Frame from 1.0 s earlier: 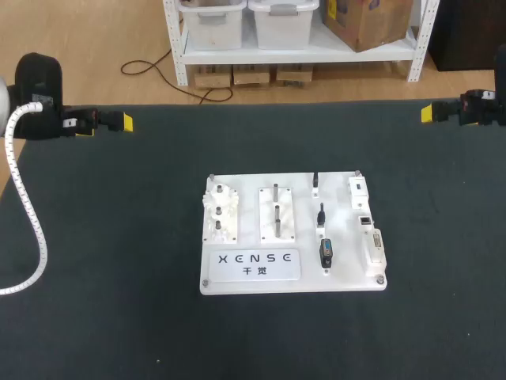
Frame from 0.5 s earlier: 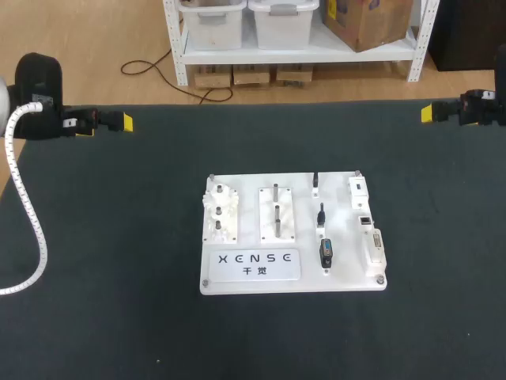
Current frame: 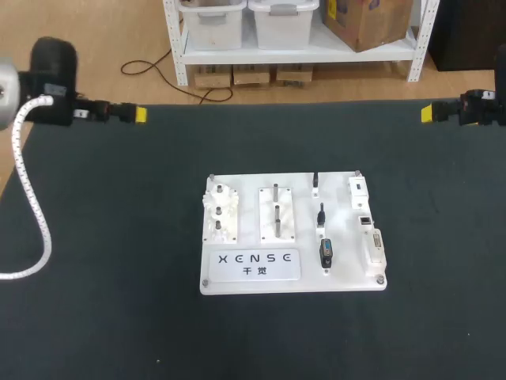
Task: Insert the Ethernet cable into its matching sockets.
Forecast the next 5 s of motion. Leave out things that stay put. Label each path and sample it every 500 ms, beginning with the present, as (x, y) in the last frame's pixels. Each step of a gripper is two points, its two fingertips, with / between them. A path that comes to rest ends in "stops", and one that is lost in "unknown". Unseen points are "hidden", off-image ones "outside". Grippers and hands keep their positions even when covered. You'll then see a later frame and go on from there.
black Ethernet cable plug: (321, 216) (321, 216) (321, 216) (321, 216) (321, 216) (321, 216) (321, 216) (321, 216) (321, 216) (328, 211) (335, 205)
robot's left gripper: (106, 111)/(142, 116) (165, 119)/(189, 144) (199, 151)/(200, 193) (216, 172)/(211, 215) (221, 184)/(219, 226) stops
robot's right gripper: (424, 118)/(460, 120) (424, 118)/(460, 120) (424, 118)/(460, 120) (424, 118)/(460, 120) (424, 118)/(460, 120) (419, 122)/(455, 122) (344, 142)/(388, 145) (309, 197)/(359, 195) (299, 215)/(348, 211) (310, 219)/(335, 217) (319, 219)/(326, 218)

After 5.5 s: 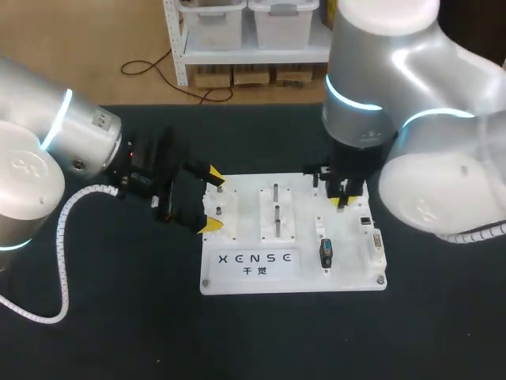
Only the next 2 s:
black Ethernet cable plug: (342, 199) (360, 203) (368, 209) stops
robot's right gripper: (340, 202)/(347, 202) (356, 206)/(363, 206) (364, 211)/(371, 211) (366, 212)/(373, 211) (365, 216)/(372, 215)

